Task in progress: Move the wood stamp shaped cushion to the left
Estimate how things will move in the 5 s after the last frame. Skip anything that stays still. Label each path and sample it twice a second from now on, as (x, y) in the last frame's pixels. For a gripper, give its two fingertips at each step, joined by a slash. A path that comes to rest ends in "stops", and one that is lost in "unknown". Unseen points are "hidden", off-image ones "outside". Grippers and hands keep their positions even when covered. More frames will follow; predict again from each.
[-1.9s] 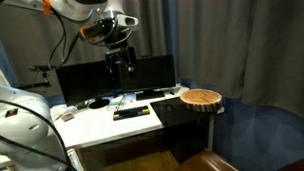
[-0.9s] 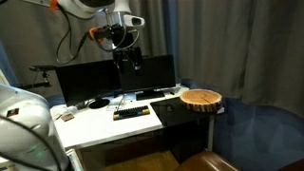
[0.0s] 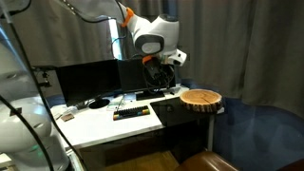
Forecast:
round tree-stump cushion: (201, 100) (201, 100) (201, 100) (201, 100) (201, 100) (201, 100) (201, 100) (201, 100) (202, 100) (201, 99) (192, 95)
gripper: (168, 88)/(162, 78) (177, 96)/(173, 85) (179, 96)/(175, 85) (181, 96)/(179, 85) (191, 101)/(190, 90) (195, 105)/(194, 95) (197, 107)/(197, 97) (198, 108)/(198, 101) (199, 106)/(199, 103) (198, 104)/(198, 103) (191, 96)/(191, 95)

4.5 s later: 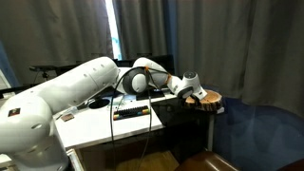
round tree-stump cushion: (202, 100) (193, 95) (183, 90) (170, 86) (145, 87) (139, 88) (128, 92) (114, 97) (99, 103) (99, 105) (93, 109)
gripper: (198, 104)/(198, 103) (192, 97)/(192, 96) (186, 86)/(186, 85) (176, 85)/(175, 84) (157, 85)/(156, 84) (152, 84)/(152, 82) (145, 87)/(144, 86) (127, 92)/(126, 91) (118, 97)/(117, 96) (117, 98)/(116, 97) (112, 102)/(111, 102)

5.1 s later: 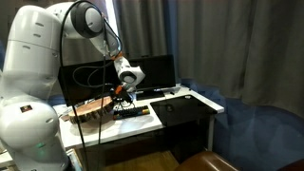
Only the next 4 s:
round tree-stump cushion: (92, 110) (84, 114) (84, 117) (85, 119) stops
gripper: (111, 103)/(110, 102) (104, 107)/(103, 106) (104, 108)/(101, 105) (107, 104)/(99, 97) (114, 101)/(105, 93) (124, 100)/(115, 93) (125, 98)/(116, 92) (136, 98)/(126, 92) (155, 101)/(144, 95)

